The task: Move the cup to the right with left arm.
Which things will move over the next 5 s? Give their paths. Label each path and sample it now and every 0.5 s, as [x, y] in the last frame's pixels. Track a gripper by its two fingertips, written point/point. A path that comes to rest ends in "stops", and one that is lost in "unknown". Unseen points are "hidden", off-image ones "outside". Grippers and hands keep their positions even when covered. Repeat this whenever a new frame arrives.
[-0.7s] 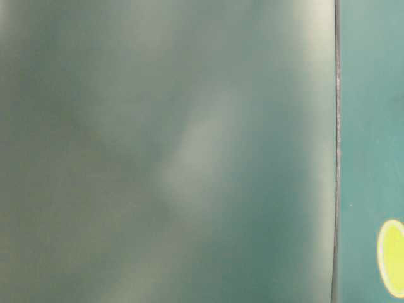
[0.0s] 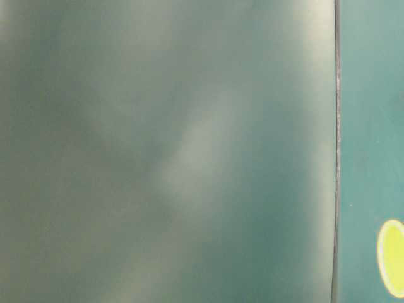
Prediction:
yellow-orange cup: [394, 259] [394, 259] [394, 259] [394, 255] [394, 251] [394, 248] [390, 242] [375, 221] [348, 126] [359, 40] hidden
black robot gripper: outside outside outside outside outside [401, 247]/[403, 276] [397, 239]/[403, 261] [377, 210]/[403, 210] [355, 116]/[373, 102] outside outside

